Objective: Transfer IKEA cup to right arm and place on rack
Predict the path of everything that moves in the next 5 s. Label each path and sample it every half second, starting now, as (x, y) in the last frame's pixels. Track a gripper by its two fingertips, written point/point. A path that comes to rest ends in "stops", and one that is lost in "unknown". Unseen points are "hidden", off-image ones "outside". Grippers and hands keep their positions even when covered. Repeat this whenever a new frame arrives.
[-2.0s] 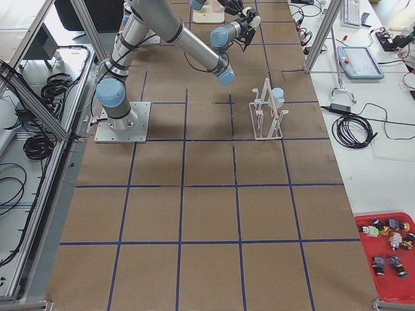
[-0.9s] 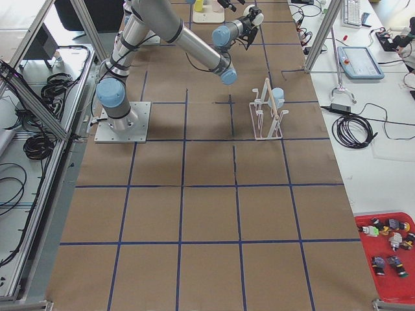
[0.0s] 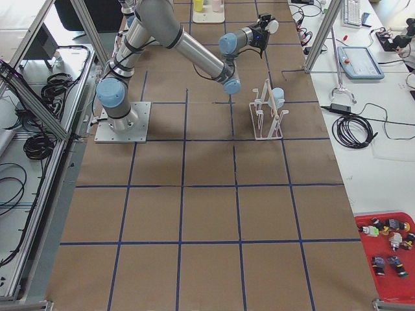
white IKEA cup: (271, 26) (279, 31) (285, 44) (290, 58) (294, 73) (294, 89) (294, 98) (292, 102) (291, 104) (288, 111) (286, 115)
robot's right gripper: (273, 19)/(270, 32) (279, 24)/(281, 38) (284, 35)/(290, 47) (290, 51)/(297, 61) (293, 68)/(302, 77) (294, 83)/(302, 93) (293, 92)/(301, 103) (292, 95)/(300, 106) (290, 97)/(298, 108) (290, 98)/(298, 109) (288, 96)/(298, 111)

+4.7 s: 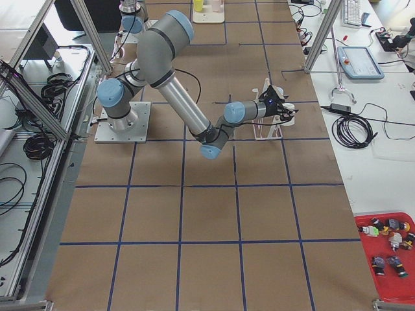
robot's right gripper: (289, 97)/(298, 110) (288, 95)/(299, 110) (292, 87)/(303, 103) (291, 83)/(301, 99) (278, 83)/(285, 99) (255, 70)/(260, 87) (235, 62)/(239, 77) (224, 48)/(228, 61) (212, 44)/(215, 57) (210, 45)/(212, 57) (210, 45)/(212, 57)

